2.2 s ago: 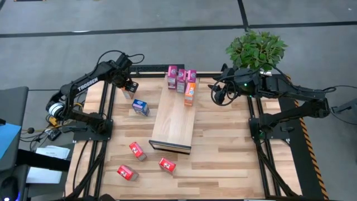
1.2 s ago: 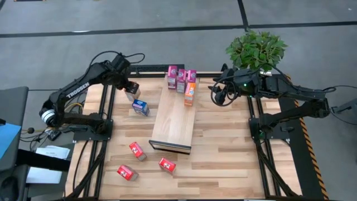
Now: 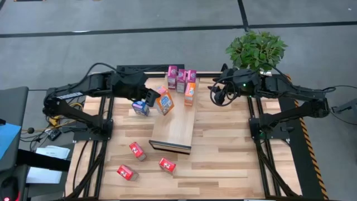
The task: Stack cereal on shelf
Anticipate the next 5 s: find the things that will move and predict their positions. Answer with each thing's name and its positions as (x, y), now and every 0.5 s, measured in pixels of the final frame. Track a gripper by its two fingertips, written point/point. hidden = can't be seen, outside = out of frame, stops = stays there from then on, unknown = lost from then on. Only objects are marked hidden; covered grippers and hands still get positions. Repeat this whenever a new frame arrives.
orange box: (163, 100) (168, 100) (172, 100) (173, 100) (173, 100) (173, 100) (173, 100) (176, 99) (178, 97) stops
robot's left gripper: (156, 92)/(160, 95) (164, 97)/(169, 100) (170, 93)/(174, 96) (172, 89)/(177, 92) (169, 87)/(173, 90) (155, 104)/(155, 105) (164, 103)/(164, 103) (172, 106)/(172, 106) (175, 101)/(175, 101) (178, 103)/(178, 103) (170, 97)/(170, 97)

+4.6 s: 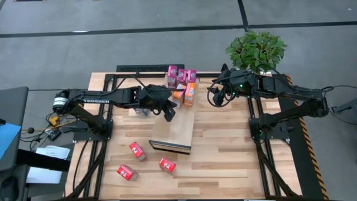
robot's left gripper: (177, 104)/(177, 104) (171, 96)/(171, 96) (174, 97)/(174, 97) (173, 102)/(173, 102) (181, 107)/(181, 107) (180, 103)/(180, 103) (180, 104)/(180, 104) (178, 103)/(178, 103) (178, 104)/(178, 104) (148, 125)/(148, 129) (136, 102)/(136, 114)
robot's right gripper: (207, 88)/(212, 81) (207, 88)/(212, 81) (207, 88)/(212, 81) (208, 89)/(213, 82) (208, 89)/(213, 82) (208, 89)/(213, 82) (206, 90)/(212, 83) (199, 99)/(204, 92) stops

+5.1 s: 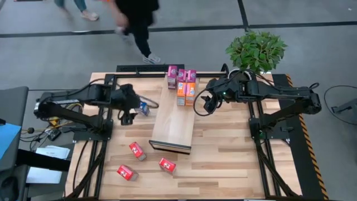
blue box: (141, 108) (141, 108) (141, 108) (141, 107) (141, 104) (143, 97) (151, 94) (161, 100) (164, 100) stops
robot's left gripper: (138, 101)/(138, 113) (143, 98)/(140, 109) (144, 98)/(141, 108) (143, 99)/(140, 108) (142, 100)/(140, 106) (140, 88)/(141, 95) (147, 85)/(147, 92) (160, 92)/(155, 99) (164, 94)/(158, 100) (167, 87)/(160, 95) (152, 98)/(152, 99)

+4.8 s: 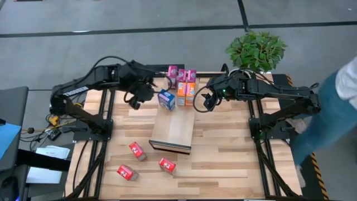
blue box: (166, 100) (167, 100) (168, 99) (168, 97) (169, 95) stops
robot's left gripper: (158, 86)/(154, 94) (157, 101)/(157, 101) (163, 96)/(163, 96) (165, 89)/(165, 89) (158, 99)/(158, 99) (169, 111)/(169, 111) (170, 104)/(170, 104) (170, 101)/(170, 101) (170, 99)/(170, 99) (145, 123)/(144, 124) (137, 137)/(129, 145)

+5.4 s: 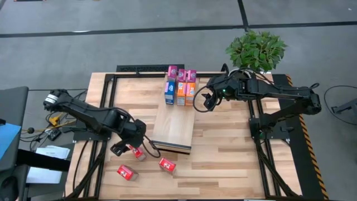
red box: (138, 151) (138, 151) (138, 151) (138, 151) (139, 152) (137, 146) (131, 134) (157, 108) (173, 112) (178, 113) (178, 114)
robot's left gripper: (139, 140)/(131, 149) (142, 146)/(133, 154) (144, 145)/(136, 155) (143, 147)/(135, 155) (141, 146)/(135, 153) (139, 146)/(135, 152) (130, 131)/(128, 138) (150, 104)/(152, 111) (170, 108)/(171, 115) (177, 108)/(180, 119) (165, 105)/(167, 115)

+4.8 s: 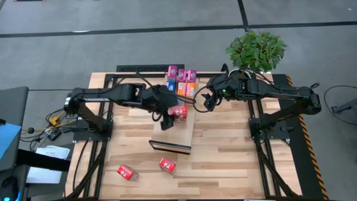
red box: (178, 113) (178, 114) (180, 115) (183, 113) (187, 112) (187, 111) stops
robot's left gripper: (177, 104)/(179, 116) (164, 112)/(164, 112) (173, 117)/(173, 118) (175, 116)/(175, 116) (177, 108)/(177, 108) (180, 113)/(180, 113) (180, 114)/(180, 114) (181, 107)/(181, 107) (184, 105)/(184, 105) (186, 104)/(186, 104) (165, 129)/(165, 130)
robot's right gripper: (202, 95)/(207, 88) (202, 95)/(207, 88) (202, 95)/(207, 88) (202, 99)/(206, 92) (198, 113)/(199, 112) (194, 112)/(195, 111) (194, 111)/(195, 111) (197, 111)/(197, 110) stops

